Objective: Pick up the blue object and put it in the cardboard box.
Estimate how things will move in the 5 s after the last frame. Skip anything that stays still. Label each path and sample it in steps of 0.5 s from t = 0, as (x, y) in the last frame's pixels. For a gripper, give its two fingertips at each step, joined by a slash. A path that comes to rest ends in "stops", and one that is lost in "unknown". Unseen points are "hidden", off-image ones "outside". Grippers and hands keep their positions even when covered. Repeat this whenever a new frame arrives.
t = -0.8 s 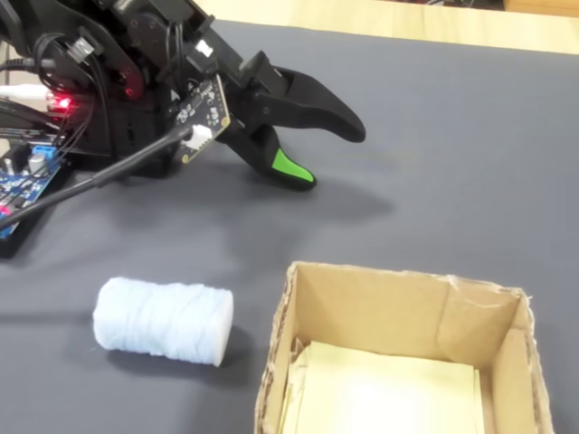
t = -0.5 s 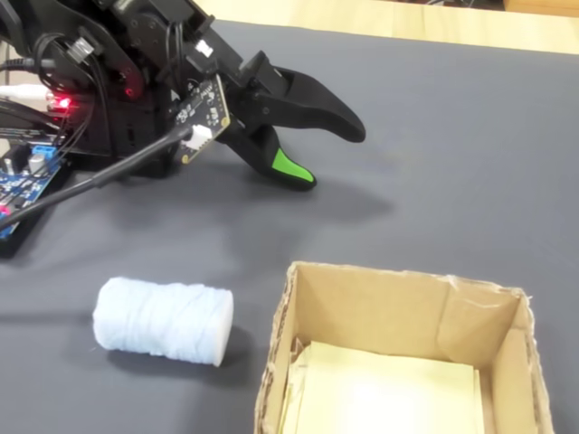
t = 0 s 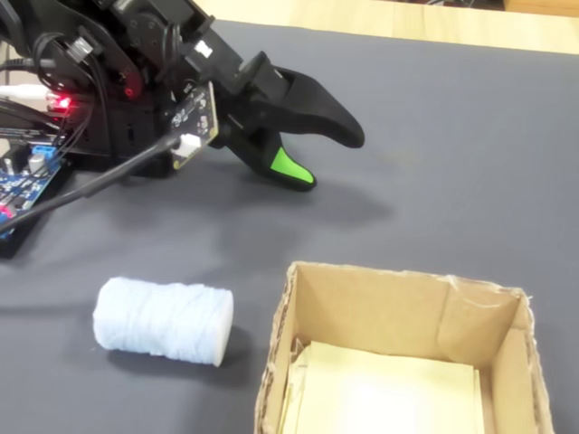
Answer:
light blue thread spool: (164, 322) (164, 322) (164, 322) (164, 322) (164, 322) (159, 329) (150, 350) (141, 343) (174, 294) (276, 242) (350, 320)
black robot gripper: (360, 143)/(313, 185) (344, 171)/(311, 197) (304, 215)/(284, 219) (270, 205)/(259, 192) (215, 270)/(229, 239) (172, 336)/(198, 287) (158, 383)/(175, 327) (157, 368)/(164, 325) (196, 307)/(195, 288) (307, 239)/(286, 256) (381, 195)/(346, 239)

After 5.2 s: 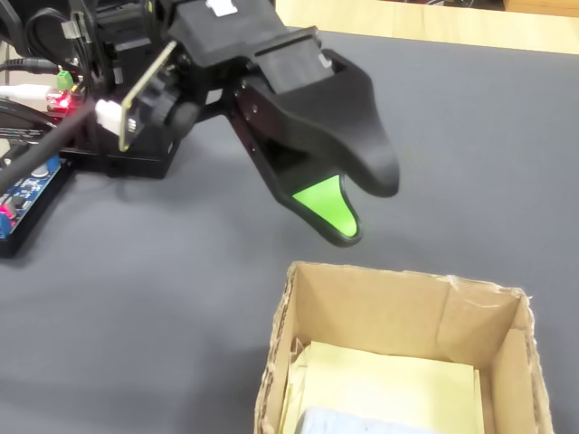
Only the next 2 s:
black robot gripper: (389, 192)/(352, 241) (431, 97)/(390, 160) (402, 118)/(353, 165) (369, 143)/(318, 183) (360, 144)/(313, 186)

